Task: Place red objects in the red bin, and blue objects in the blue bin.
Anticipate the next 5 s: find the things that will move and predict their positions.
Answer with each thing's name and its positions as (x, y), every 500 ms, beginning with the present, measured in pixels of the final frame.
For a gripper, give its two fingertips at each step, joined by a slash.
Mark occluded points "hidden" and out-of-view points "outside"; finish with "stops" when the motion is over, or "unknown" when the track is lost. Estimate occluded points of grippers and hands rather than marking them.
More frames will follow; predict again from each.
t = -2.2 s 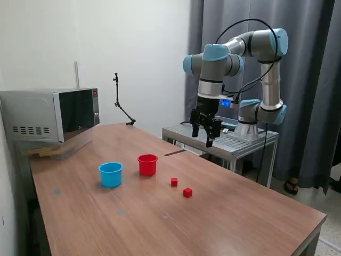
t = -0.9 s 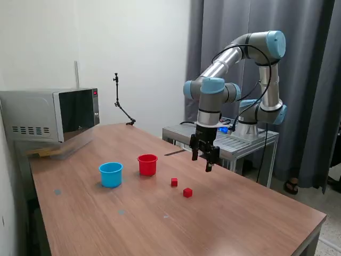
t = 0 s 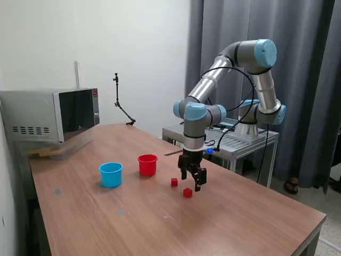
red cube: (188, 193) (188, 193) (188, 193) (188, 193) (187, 192) (188, 181) (190, 163) (184, 151) (176, 143) (166, 144) (156, 145)
gripper: (185, 180)/(197, 191) (181, 181)/(196, 192) (180, 184)/(196, 194) (179, 187)/(195, 197) (187, 194)/(187, 194) (187, 188)/(187, 188) (190, 166)/(190, 166) (187, 153)/(187, 153) (174, 144)/(174, 144) (162, 140)/(162, 140) (155, 146)/(155, 146)

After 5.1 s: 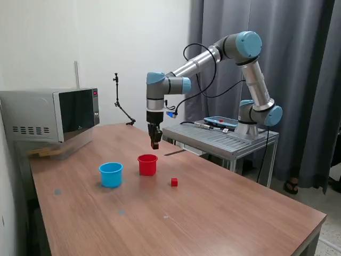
gripper: (154, 148)/(154, 148) (148, 150)/(148, 150) (146, 151)/(146, 151) (144, 145)/(149, 152) (147, 146)/(151, 154) (161, 150)/(164, 158) (177, 155)/(180, 164) (184, 162)/(187, 172) (182, 165)/(184, 175) (176, 166)/(177, 175) (173, 172)/(174, 182)

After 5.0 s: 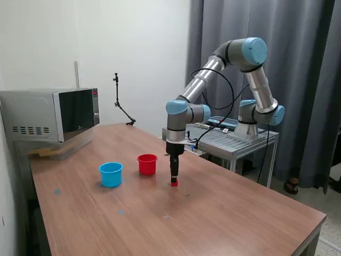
red cube: (174, 182) (174, 182) (174, 182) (175, 182) (174, 174) (171, 165) (166, 156) (160, 149) (154, 147) (151, 147) hidden
gripper: (173, 172)/(174, 182) (172, 176)/(173, 186) (173, 177)/(174, 187) (175, 185)/(175, 185) (174, 178)/(174, 178) (173, 167)/(173, 167) (166, 158)/(166, 158) (160, 150)/(160, 150) (153, 148)/(153, 148) (150, 150)/(150, 150) (149, 151)/(149, 151)

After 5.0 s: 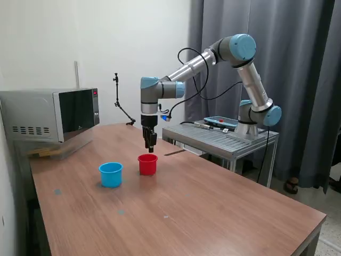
gripper: (149, 151)/(149, 151) (149, 143)/(155, 149) (157, 121)/(168, 125) (170, 98)/(184, 100) (184, 81)/(199, 81) (203, 76)/(220, 76) (220, 77)/(239, 77) (224, 80)/(244, 80) (219, 78)/(238, 78) (216, 76)/(235, 76) (214, 77)/(232, 77)

